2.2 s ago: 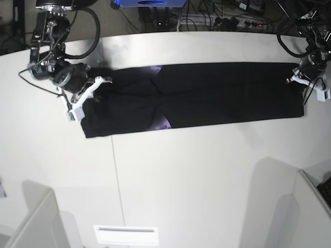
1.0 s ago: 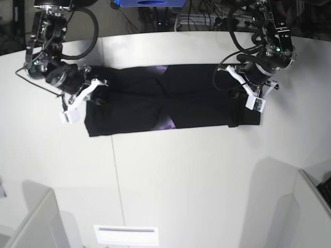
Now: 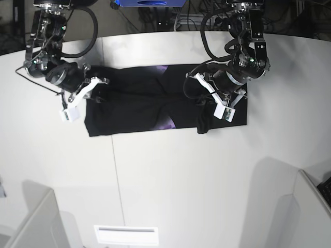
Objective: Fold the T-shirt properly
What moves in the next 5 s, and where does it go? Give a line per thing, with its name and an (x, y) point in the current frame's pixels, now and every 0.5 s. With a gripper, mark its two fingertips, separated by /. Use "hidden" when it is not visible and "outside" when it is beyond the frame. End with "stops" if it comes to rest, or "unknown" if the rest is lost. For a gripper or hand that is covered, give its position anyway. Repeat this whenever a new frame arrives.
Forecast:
black T-shirt with sun print: (163, 98) (163, 98) (163, 98) (163, 98) (163, 98) (163, 98) (163, 98) (164, 98) (164, 98) (169, 98) (174, 99)
robot's left gripper: (197, 104)/(195, 104) (195, 101)/(194, 100) (195, 101)/(193, 100) (203, 103)/(185, 98) (191, 106)/(181, 103) (278, 91)/(278, 91) (282, 82)/(282, 82) (269, 87)/(269, 87) (264, 89)/(264, 89) (243, 95)/(243, 95) (232, 95)/(232, 95)
robot's right gripper: (107, 104)/(106, 104) (107, 105)/(106, 105) (107, 105)/(106, 105) (107, 105)/(106, 105) (94, 109)/(94, 109) (94, 116)/(79, 110) (97, 112)/(83, 106) (108, 108)/(94, 105) (106, 108)/(102, 107) (104, 111)/(102, 111) (123, 117)/(121, 117)

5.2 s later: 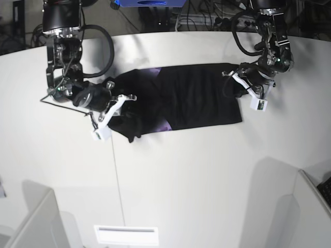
black T-shirt with sun print: (176, 99) (190, 98) (198, 97) (201, 97) stops
robot's left gripper: (233, 94)/(233, 94) (236, 93)/(236, 93) (249, 88)/(249, 88) (248, 87)/(248, 87) (249, 82)/(249, 82) (277, 73)/(277, 73) (284, 69)/(284, 69) (284, 69)/(284, 69) (284, 69)/(284, 69) (282, 72)/(282, 72) (266, 85)/(259, 83)
robot's right gripper: (138, 118)/(136, 118) (164, 115)/(162, 115) (196, 109)/(194, 109) (209, 110)/(207, 111) (217, 110)/(215, 111) (216, 109)/(214, 109) (216, 108)/(214, 109) (226, 109)/(215, 110) (247, 87)/(237, 93) (232, 110)/(221, 115) (165, 118)/(165, 118)

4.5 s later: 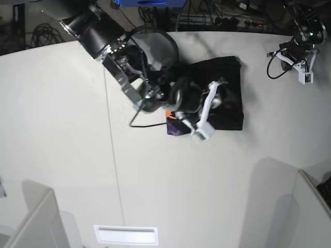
black T-shirt with sun print: (204, 96) (204, 96) (204, 96) (204, 96) (203, 96) (186, 94) (169, 91) (163, 84) stops
robot's left gripper: (282, 72)/(282, 72) (266, 85)/(259, 83) (249, 96)/(224, 91) (233, 96)/(217, 95) (226, 94)/(223, 93) (207, 105)/(204, 101) (178, 104)/(177, 100) (164, 102)/(164, 97) (160, 102)/(162, 97) (161, 102)/(162, 98) (165, 101)/(165, 97)
robot's right gripper: (232, 110)/(221, 115) (165, 118)/(165, 118) (156, 113)/(156, 113) (151, 103)/(151, 103) (126, 94)/(126, 94) (79, 96)/(79, 96) (69, 86)/(69, 86) (82, 83)/(82, 83) (83, 83)/(83, 83) (83, 85)/(83, 85) (83, 87)/(83, 87)

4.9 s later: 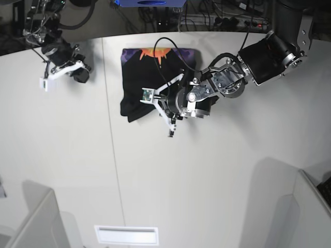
robot's left gripper: (164, 101)/(165, 97) (164, 103)/(165, 99) (160, 133)/(168, 105) (174, 156)/(168, 137) (195, 107)/(195, 107) (196, 60)/(195, 60) (196, 19)/(196, 19) outside outside (203, 3)/(203, 3) (210, 11)/(210, 11)
robot's right gripper: (83, 85)/(83, 85) (83, 87)/(83, 87) (83, 86)/(83, 86) (78, 90)/(78, 90) (85, 74)/(85, 74) (85, 55)/(85, 55) (88, 18)/(88, 18) outside outside outside outside

